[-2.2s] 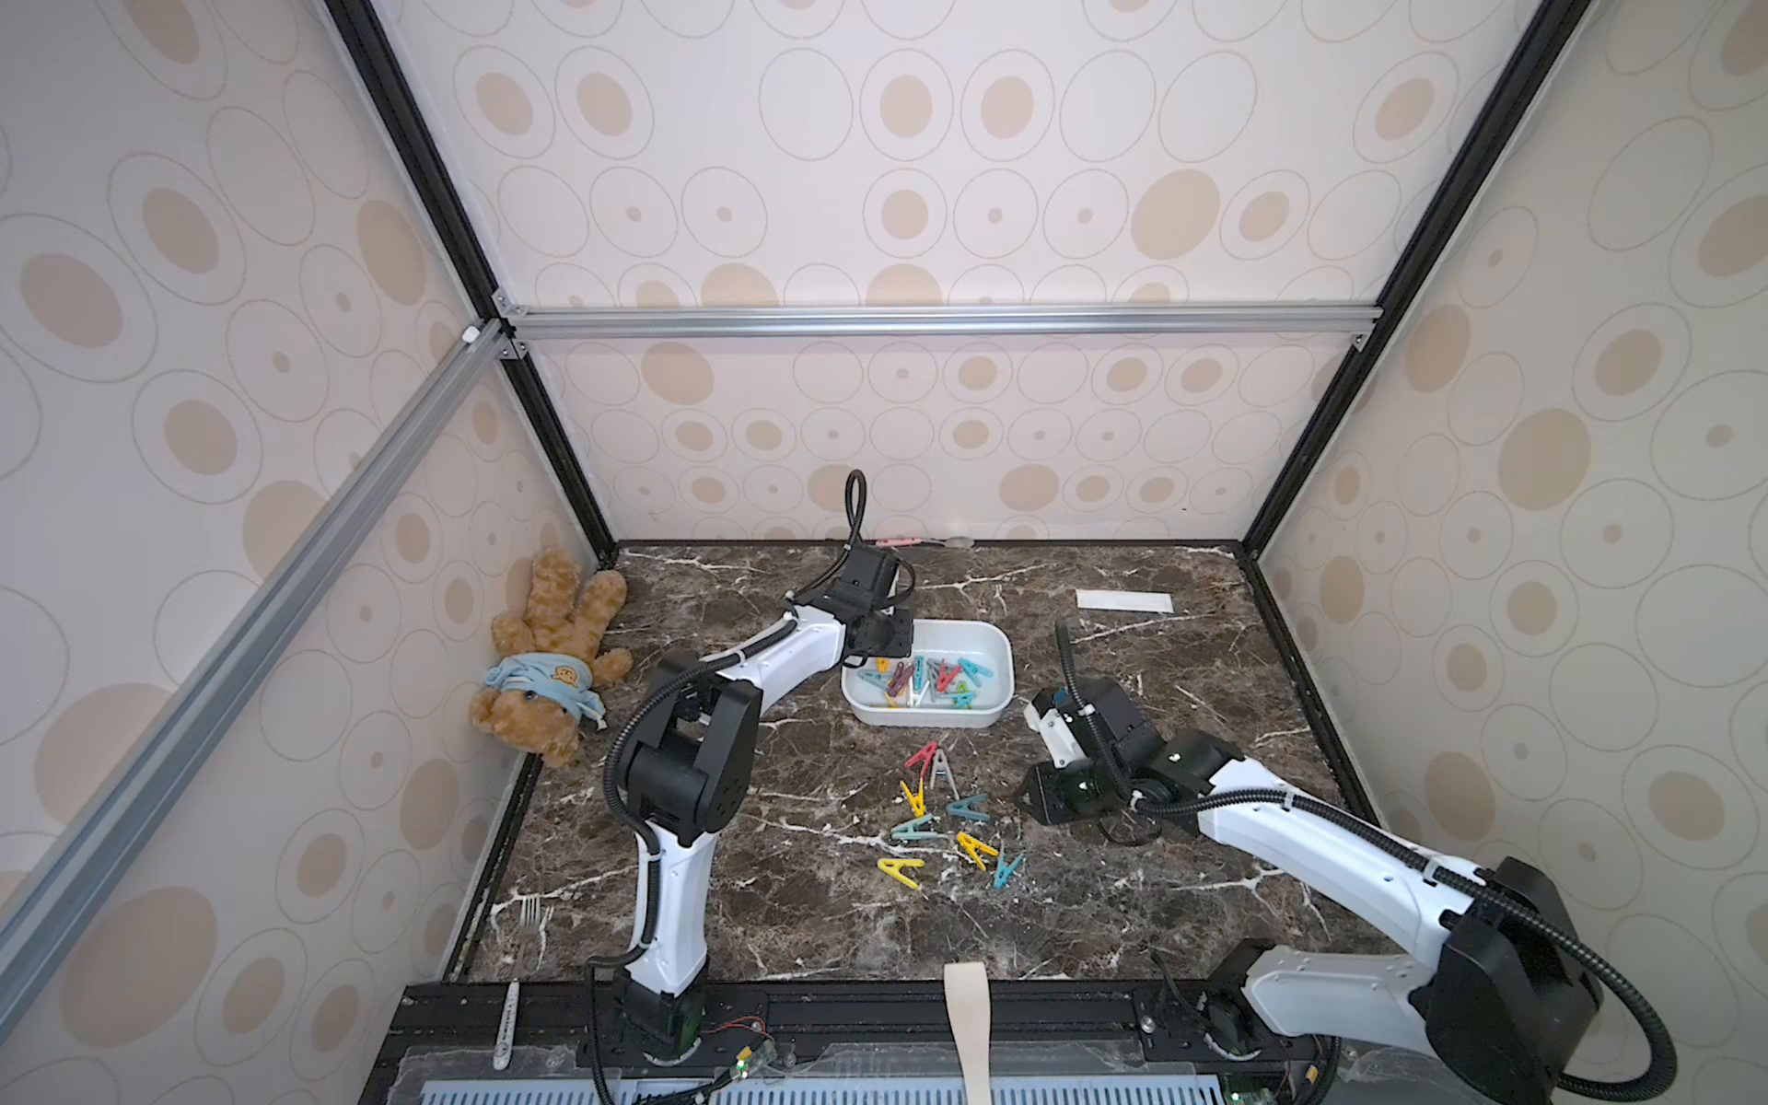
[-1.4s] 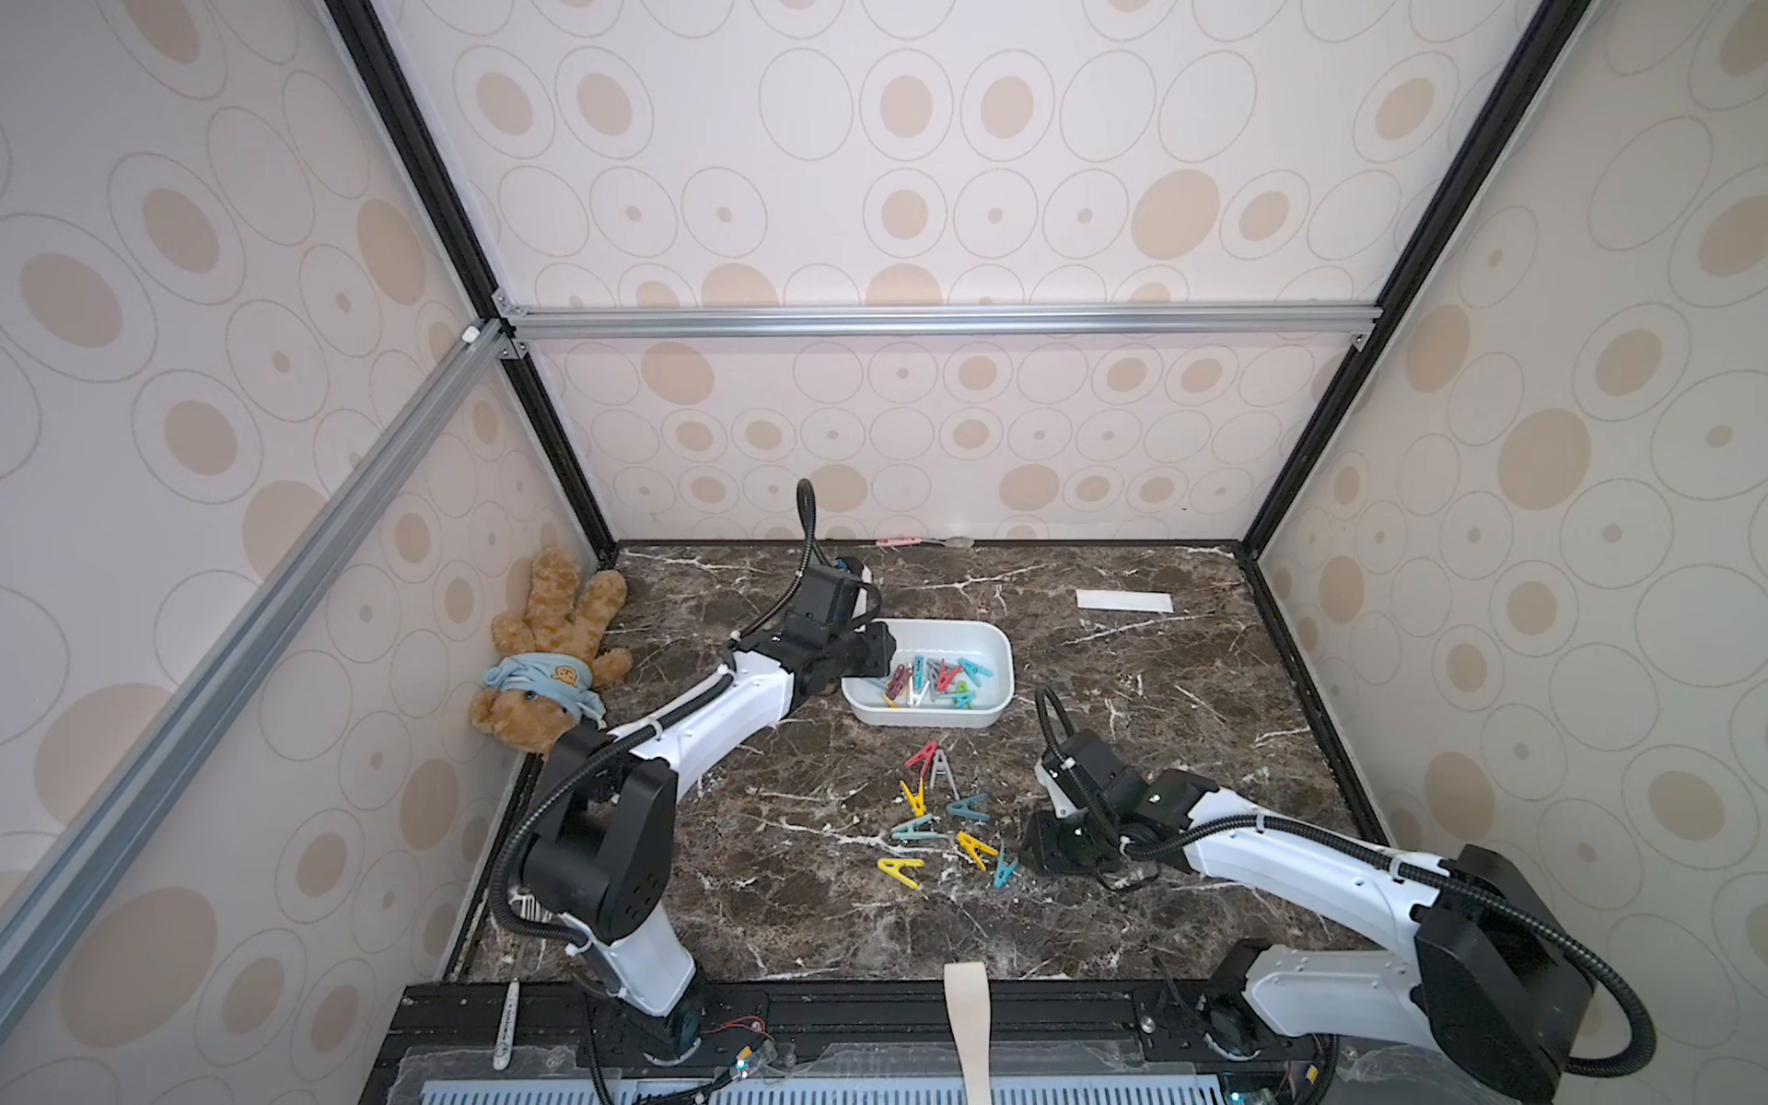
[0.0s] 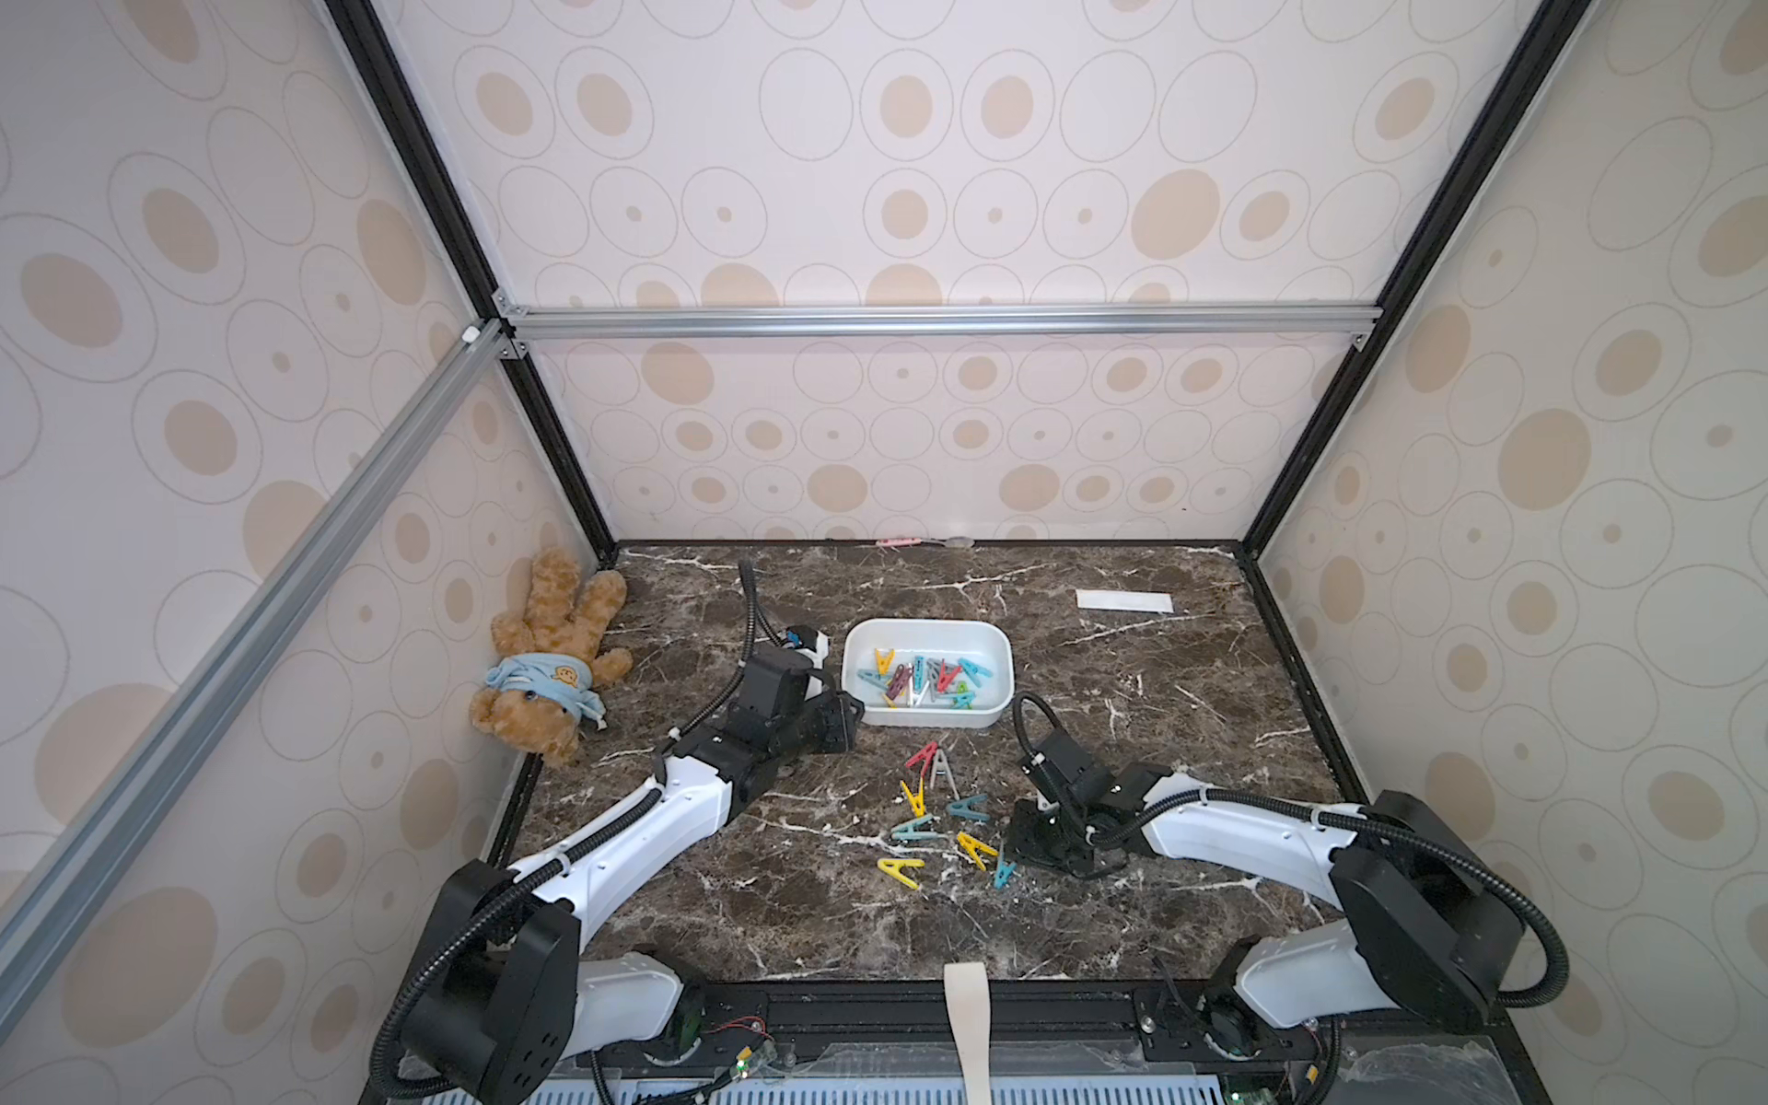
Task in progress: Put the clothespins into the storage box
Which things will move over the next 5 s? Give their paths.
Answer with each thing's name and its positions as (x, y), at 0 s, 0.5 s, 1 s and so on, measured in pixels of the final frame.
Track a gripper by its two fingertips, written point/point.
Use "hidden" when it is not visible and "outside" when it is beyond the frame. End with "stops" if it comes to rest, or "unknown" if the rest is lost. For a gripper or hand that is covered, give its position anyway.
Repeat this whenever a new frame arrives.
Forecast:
blue clothespin: (1005, 870) (992, 810) (978, 745) (964, 680) stops
robot's left gripper: (839, 710)/(862, 708) (837, 710)/(860, 708) (824, 727)/(847, 724) (799, 752)/(824, 747) (806, 759)/(831, 754) (818, 767)/(844, 762) (841, 798)/(866, 797) (886, 789)/(911, 787) stops
robot's right gripper: (1004, 850)/(1019, 855) (1015, 855)/(1015, 855) (998, 761)/(998, 761) (959, 648)/(959, 648) (962, 653)/(962, 653) (955, 651)/(970, 649) (977, 694)/(990, 691) (997, 753)/(1010, 751) stops

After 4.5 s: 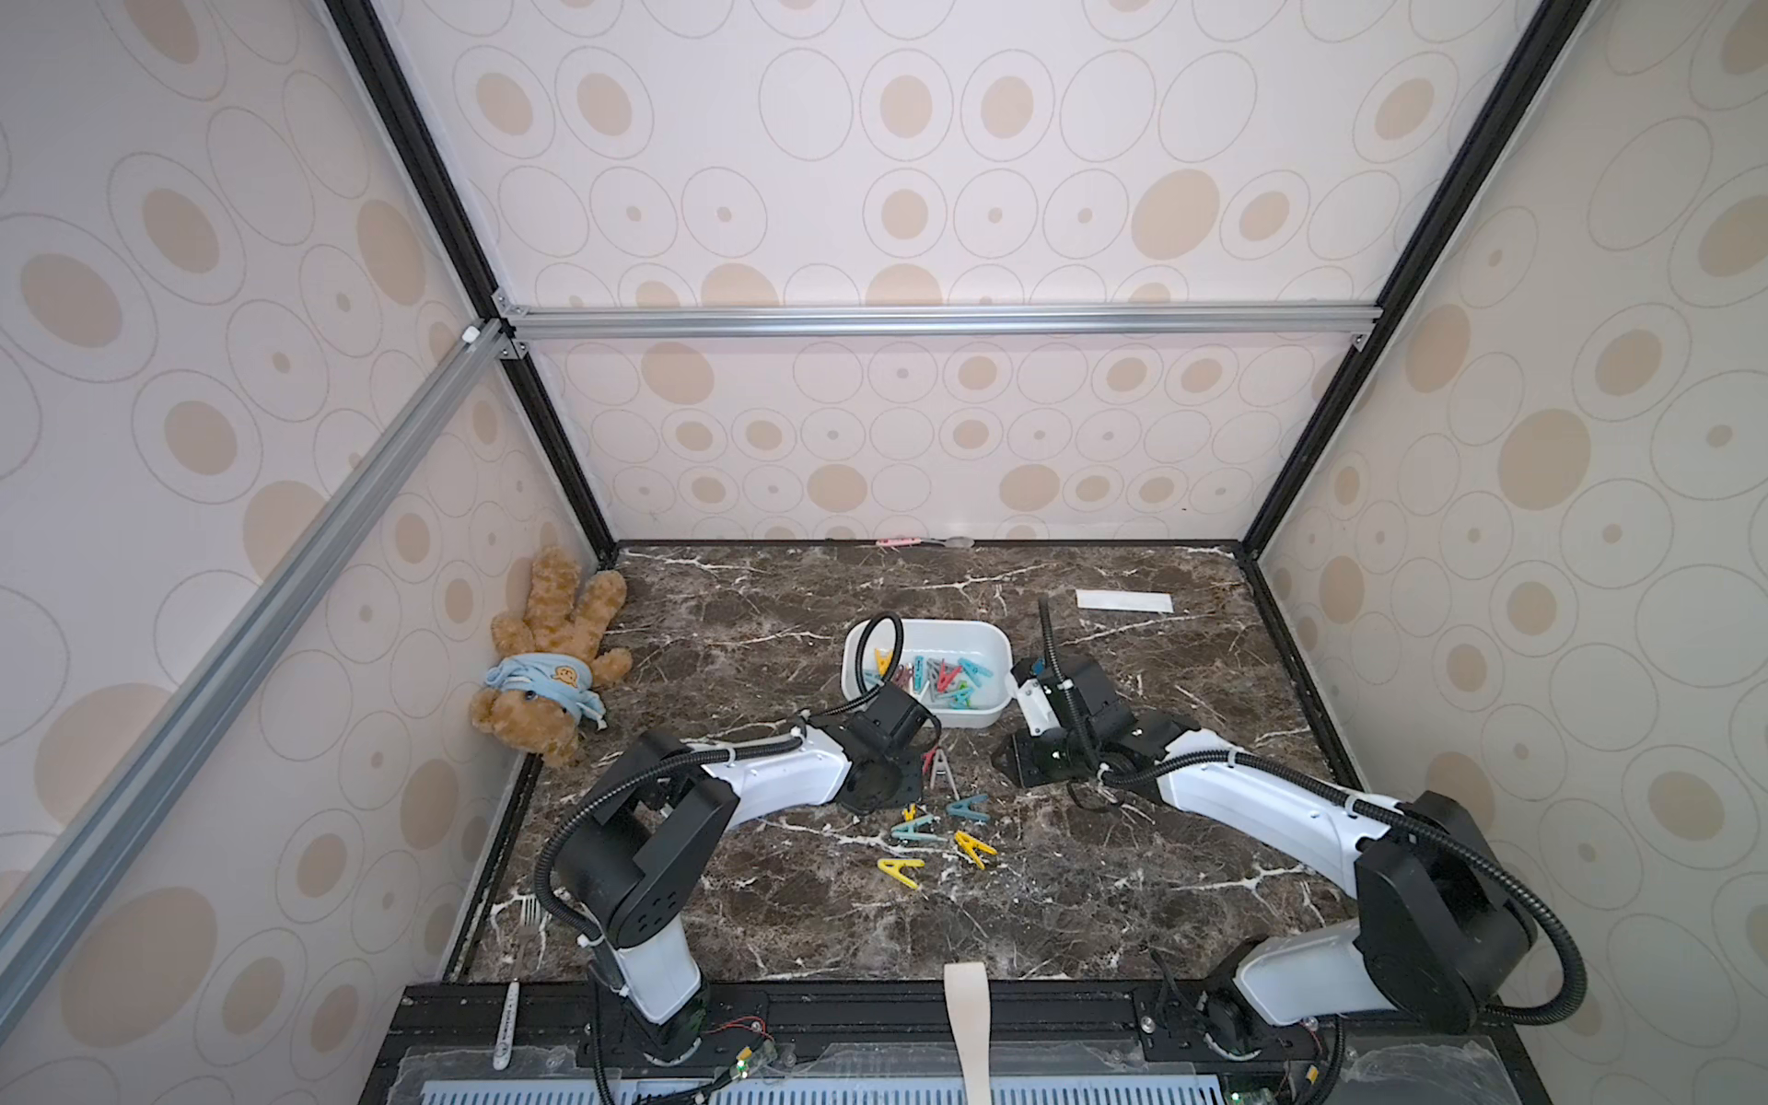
yellow clothespin: (912, 801) (899, 796) (879, 770) (879, 713) (895, 678) (883, 683) (865, 693) stops
robot's left gripper: (897, 792)/(907, 791) (899, 787)/(901, 787) (861, 766)/(862, 766) (886, 662)/(887, 661) (894, 650)/(895, 650) (887, 649)/(897, 649) (877, 642)/(897, 642) (836, 703)/(864, 703) (823, 735)/(853, 734) stops
robot's right gripper: (992, 757)/(1004, 754) (992, 760)/(1004, 757) (985, 751)/(997, 750) (968, 744)/(980, 744) (968, 749)/(980, 748) (972, 757)/(984, 756) (974, 757)/(988, 755) (954, 785)/(973, 778) (936, 775)/(956, 767) (945, 781)/(955, 776) (951, 780)/(953, 779)

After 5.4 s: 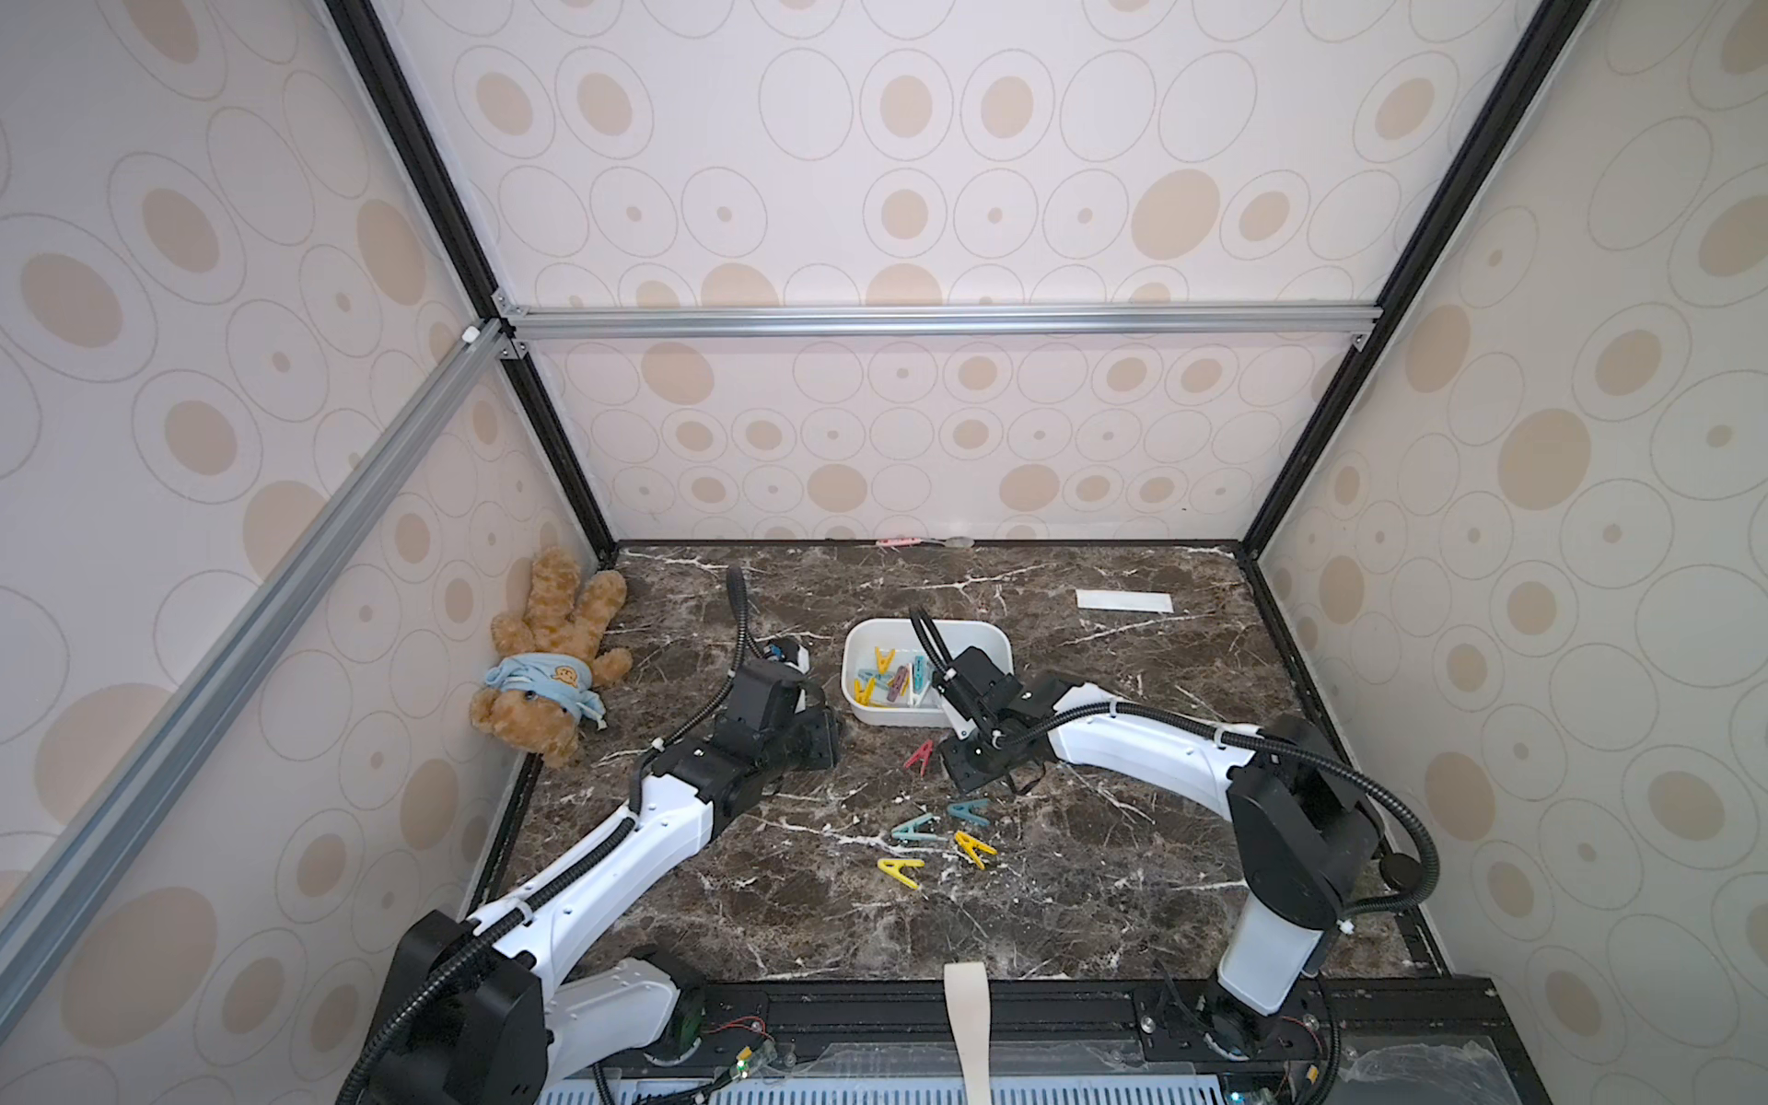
grey clothespin: (947, 762) (956, 699) (975, 669) stops
robot's left gripper: (811, 727)/(842, 724) (808, 734)/(838, 731) (813, 747)/(843, 744) (816, 752)/(849, 748) (825, 744)/(855, 742) (848, 752)/(877, 754) (912, 756)/(934, 761) (918, 757)/(933, 760) (919, 761)/(932, 764) (925, 764)/(927, 764) (905, 771)/(906, 772)
robot's right gripper: (958, 766)/(959, 766) (958, 697)/(959, 696) (983, 665)/(985, 664) (977, 674)/(983, 673) (980, 657)/(991, 654) (1013, 723)/(1027, 719) (1019, 745)/(1033, 742) stops

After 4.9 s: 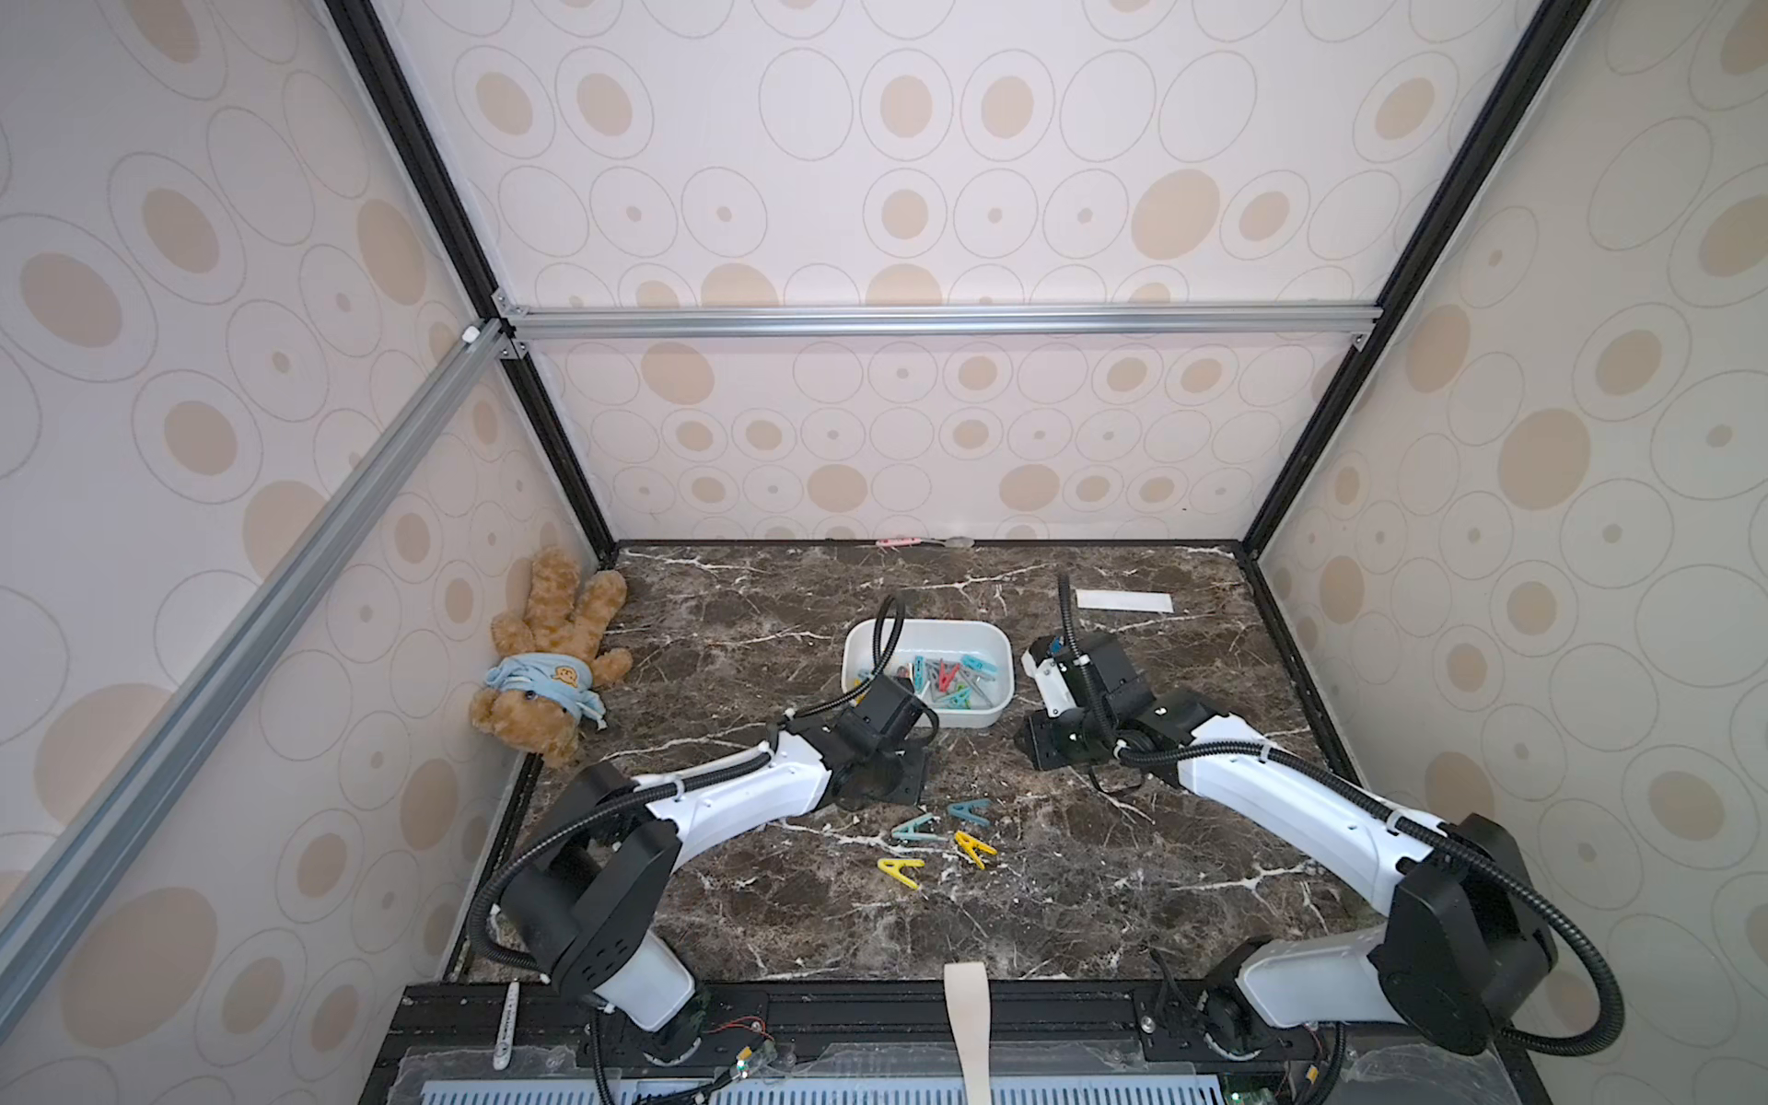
yellow clothespin: (975, 848) (975, 848) (975, 848) (975, 848) (975, 848) (975, 848) (975, 848) (975, 848) (973, 848) (961, 727) (951, 675)
robot's left gripper: (908, 778)/(909, 778) (927, 667)/(928, 668) (974, 657)/(975, 657) (980, 656)/(993, 657) (965, 657)/(982, 659) (895, 712)/(917, 714) (864, 730)/(889, 731) (862, 730)/(887, 731) (857, 734)/(882, 735) (835, 749)/(861, 748) (814, 758)/(840, 755)
robot's right gripper: (1015, 737)/(1028, 734) (1000, 740)/(1013, 738) (1019, 773)/(1034, 770) (1017, 770)/(1033, 767) (1012, 775)/(1028, 771) (980, 853)/(999, 844) (966, 873)/(984, 865) (963, 865)/(975, 859) (971, 863)/(972, 862) (949, 753)/(949, 753) (945, 679)/(945, 679)

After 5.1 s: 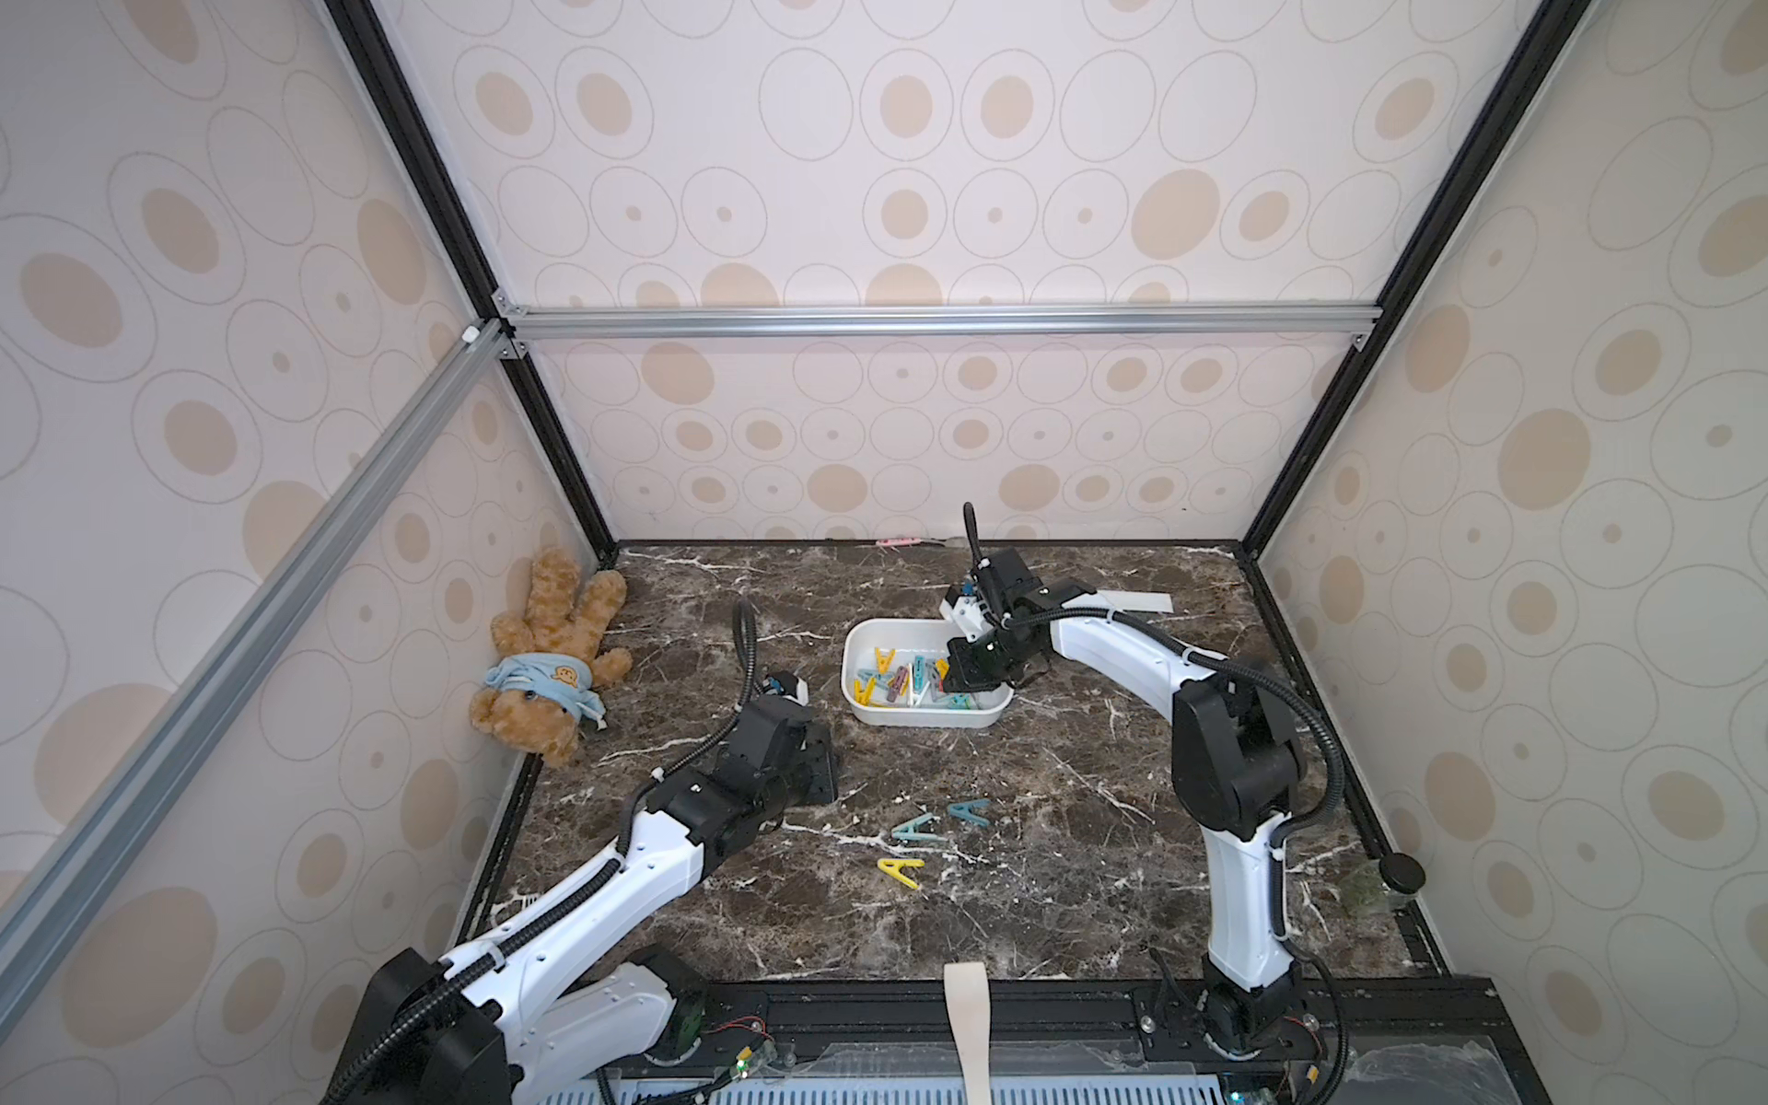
yellow clothespin: (901, 870) (901, 870) (901, 870) hidden hidden hidden hidden hidden hidden hidden (946, 681)
robot's left gripper: (812, 760)/(840, 757) (810, 769)/(844, 764) (828, 789)/(857, 786) (893, 855)/(920, 855) (886, 889)/(916, 884) (894, 883)/(917, 878) (890, 882)/(892, 882) (883, 784)/(885, 784) (925, 682)/(927, 682) (938, 674)/(940, 674) (931, 657)/(951, 660)
robot's right gripper: (946, 682)/(946, 682) (940, 679)/(950, 678) (954, 678)/(966, 676) (985, 758)/(996, 756) (974, 739)/(984, 737) (973, 743)/(983, 741) (973, 745)/(983, 743) (983, 734)/(993, 732) (1009, 746)/(1020, 745) (1017, 756)/(1028, 755) (1019, 760)/(1030, 759)

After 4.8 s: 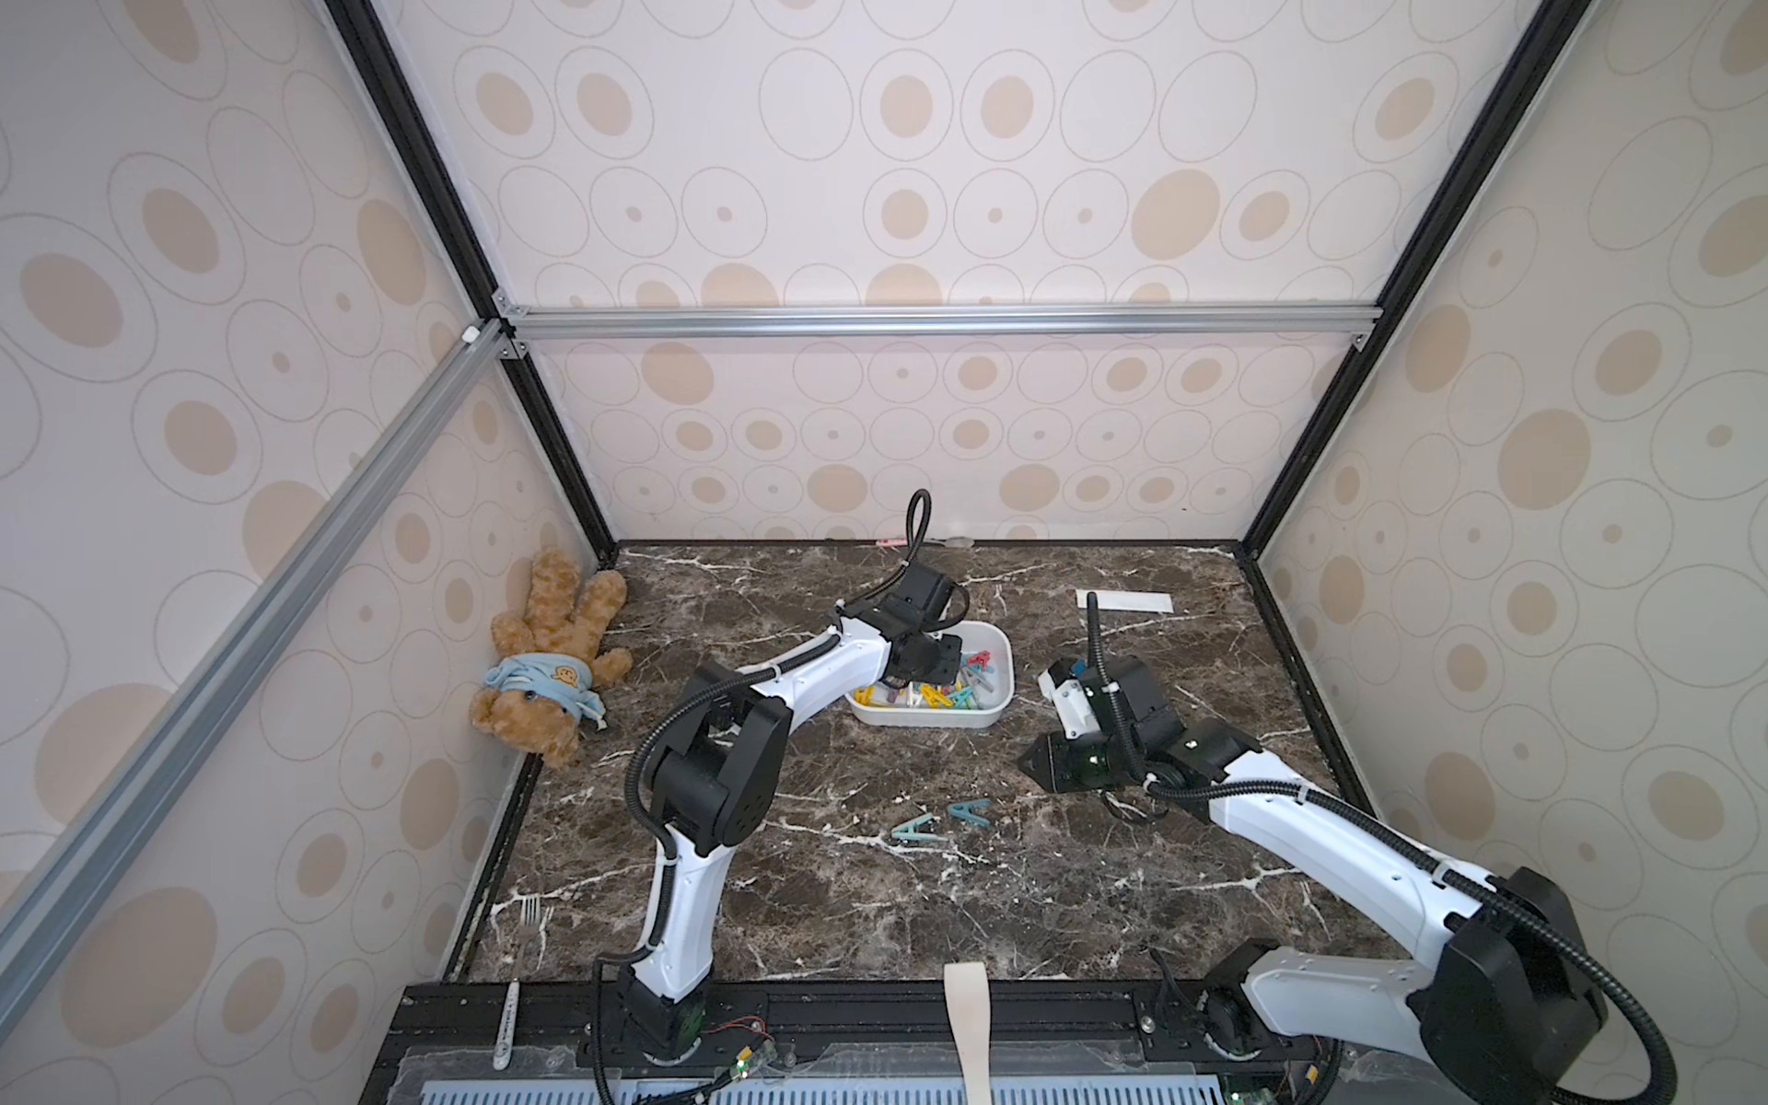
teal clothespin: (967, 812) (967, 812) (967, 812) (967, 812) (967, 812) (964, 809) (957, 773) (944, 683) (940, 659) (924, 662) (923, 666)
robot's left gripper: (934, 663)/(949, 665) (921, 646)/(944, 649) (854, 722)/(882, 726) (825, 761)/(857, 761) stops
robot's right gripper: (1018, 761)/(1030, 761) (1018, 760)/(1029, 759) (997, 785)/(1015, 782) (975, 811)/(992, 807) (964, 819)/(981, 812) (967, 823)/(973, 819) (964, 826)/(965, 825) (942, 680)/(943, 679) (944, 673)/(945, 673) (918, 670)/(919, 670) (914, 664)/(925, 663)

